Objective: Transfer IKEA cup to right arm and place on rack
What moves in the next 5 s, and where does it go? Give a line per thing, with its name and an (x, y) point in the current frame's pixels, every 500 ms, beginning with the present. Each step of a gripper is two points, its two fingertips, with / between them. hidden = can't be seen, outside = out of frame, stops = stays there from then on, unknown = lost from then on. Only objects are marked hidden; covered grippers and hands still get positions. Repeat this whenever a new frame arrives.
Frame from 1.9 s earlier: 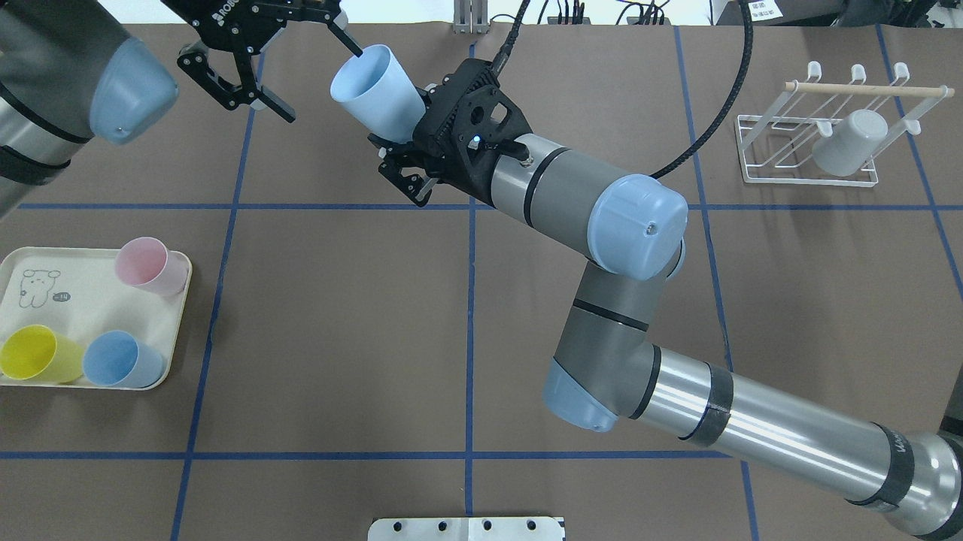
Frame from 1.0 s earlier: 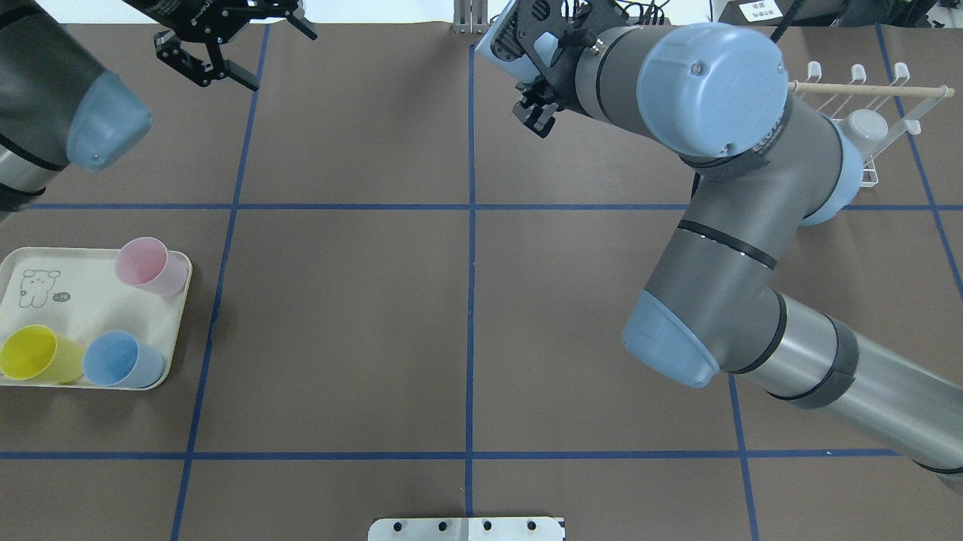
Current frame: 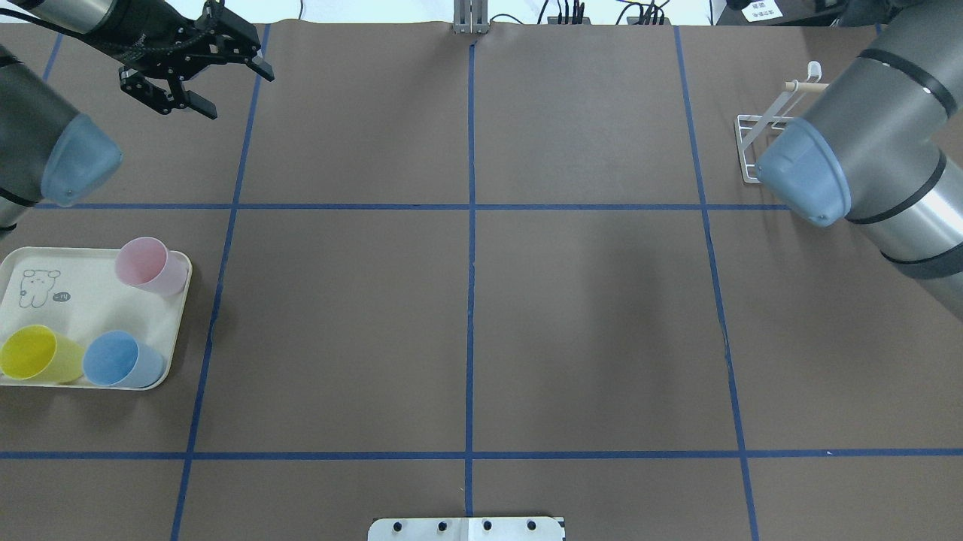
robot's right gripper: outside outside outside (912, 1)/outside (922, 11)/outside (920, 17)/outside (912, 24)/(874, 2) (913, 27)/(876, 5) (909, 31)/(872, 9) (909, 40)/(862, 14) (904, 36)/(852, 6)

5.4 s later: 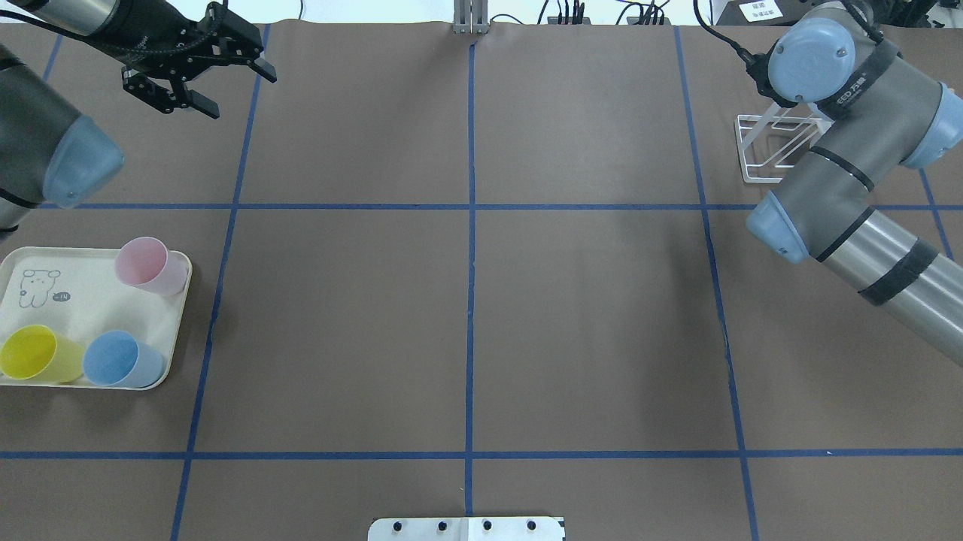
pink cup: (152, 266) (152, 266) (152, 266) (152, 266) (152, 266) (152, 266) (149, 274) (137, 236) (186, 159) (272, 100) (339, 98)
robot's left gripper: (217, 110)/(270, 77) (148, 103)/(201, 84) (34, 143)/(94, 143) (37, 206)/(97, 212) (72, 236)/(131, 240) (93, 255)/(136, 260) (123, 271)/(125, 271) (104, 238)/(105, 238) (153, 167)/(154, 166) (239, 114)/(240, 113) (315, 119)/(316, 117)
robot's right gripper: (868, 31)/outside (777, 72)/(779, 8) (675, 103)/(715, 51) (594, 130)/(645, 92) (563, 154)/(615, 116) (557, 163)/(608, 125) (554, 165)/(604, 127) (539, 152)/(588, 112) (496, 145)/(545, 101) (439, 160)/(486, 114) (397, 185)/(439, 136)

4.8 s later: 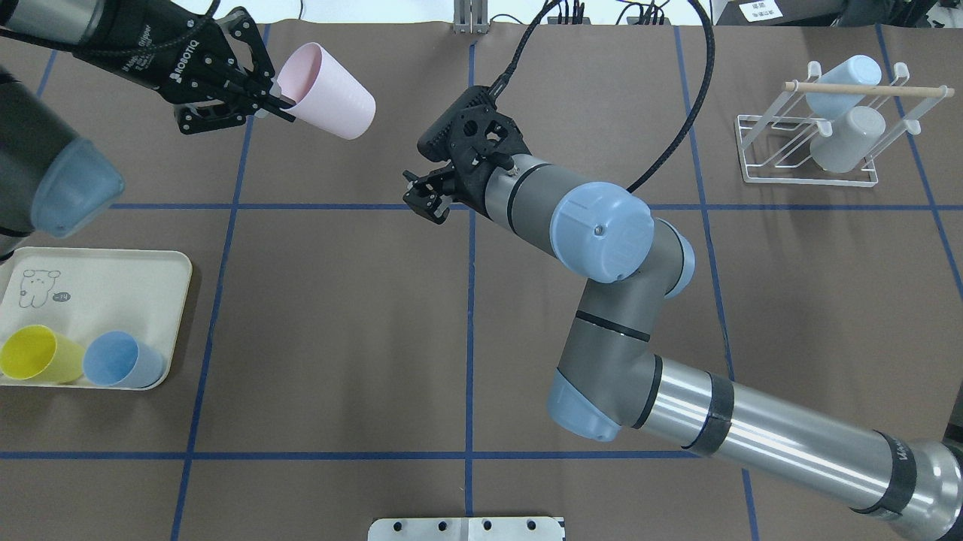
pink cup: (327, 92) (365, 112) (382, 123) (393, 128) (398, 128) (397, 132) (430, 130) (499, 106) (597, 80) (693, 75) (784, 67)
robot's left gripper: (295, 113)/(296, 112) (335, 133)/(336, 131) (348, 142)/(349, 141) (359, 149)/(360, 147) (364, 152)/(366, 150) (356, 161)/(378, 132) (314, 158)/(360, 98) (243, 178)/(288, 136) (200, 179)/(245, 144) stops
robot's right gripper: (408, 177)/(453, 130) (387, 186)/(428, 132) (385, 176)/(423, 118) (385, 169)/(418, 119) (386, 164)/(417, 117) (390, 165)/(419, 122) (417, 166)/(445, 125) (497, 141)/(524, 98) (617, 111)/(627, 60) (740, 81)/(723, 35) (831, 60)/(792, 30)

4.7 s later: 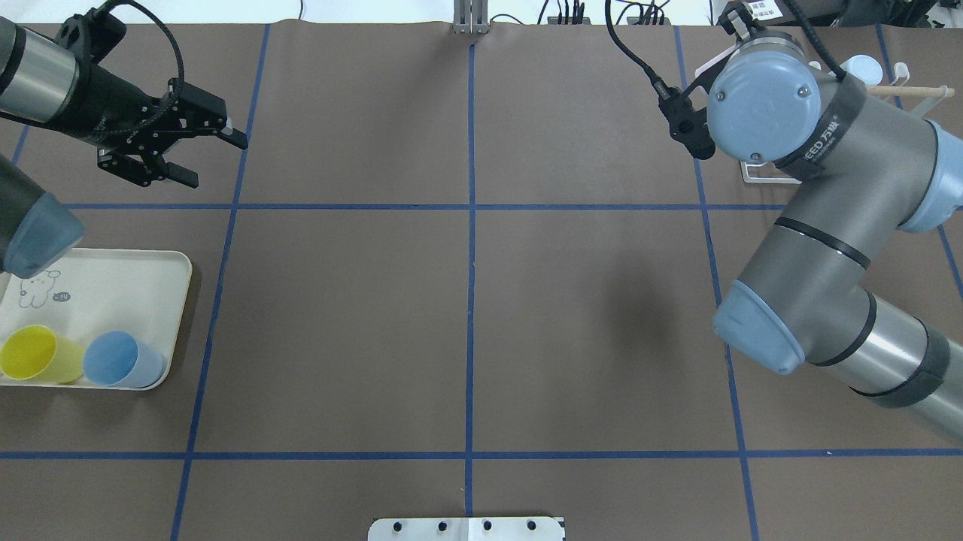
pink cup: (728, 75) (821, 62) (837, 71) (845, 83) (846, 89) (841, 97) (833, 108) (823, 119) hidden hidden hidden
robot's right gripper: (782, 72)/(755, 32) (856, 60)/(813, 34) (892, 76)/(848, 53) (883, 84)/(842, 61) (879, 85)/(839, 62) (875, 89)/(837, 66) (870, 99)/(832, 76) (860, 112)/(824, 88) (855, 127)/(809, 94) (849, 119)/(801, 82) (833, 101)/(792, 54)

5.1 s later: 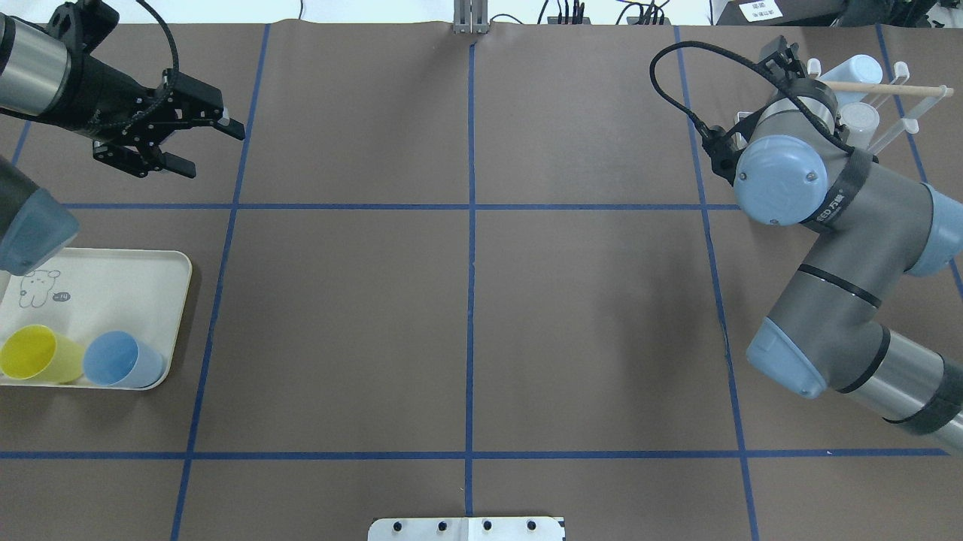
robot's left gripper: (195, 169)/(240, 135) (115, 164)/(161, 144) outside/(41, 210) outside outside outside outside outside outside outside outside
robot's right gripper: (825, 105)/(789, 54) (746, 141)/(756, 75) (646, 155)/(692, 102) (583, 179)/(637, 141) (574, 189)/(628, 152) (574, 189)/(627, 152) (575, 190)/(628, 152) (574, 190)/(628, 153) (566, 195)/(619, 157) (543, 196)/(594, 156) (500, 180)/(546, 140)

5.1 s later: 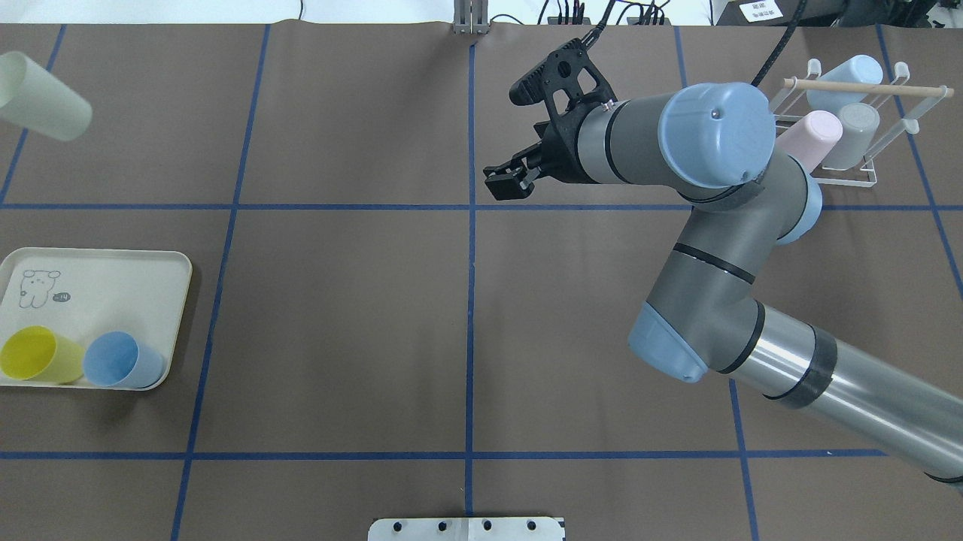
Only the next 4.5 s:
cream white cup: (38, 96) (150, 56) (272, 93) (364, 122) (380, 135) (391, 142) (401, 148) (410, 154) (415, 158) (439, 134)
robot's left gripper: outside (104, 57)/(105, 56) (233, 103)/(234, 102) (324, 135)/(325, 134) (341, 147)/(342, 146) (357, 163)/(358, 162) (367, 165)/(368, 164) (370, 164)/(371, 163) (361, 170)/(382, 147) (298, 161)/(350, 107)
robot's right gripper: (491, 176)/(536, 135) (454, 177)/(499, 131) (416, 192)/(461, 139) (400, 198)/(446, 142) (396, 200)/(440, 140) (394, 199)/(436, 137) (395, 198)/(432, 140) (399, 190)/(429, 143) (402, 194)/(433, 149) (430, 171)/(459, 128)

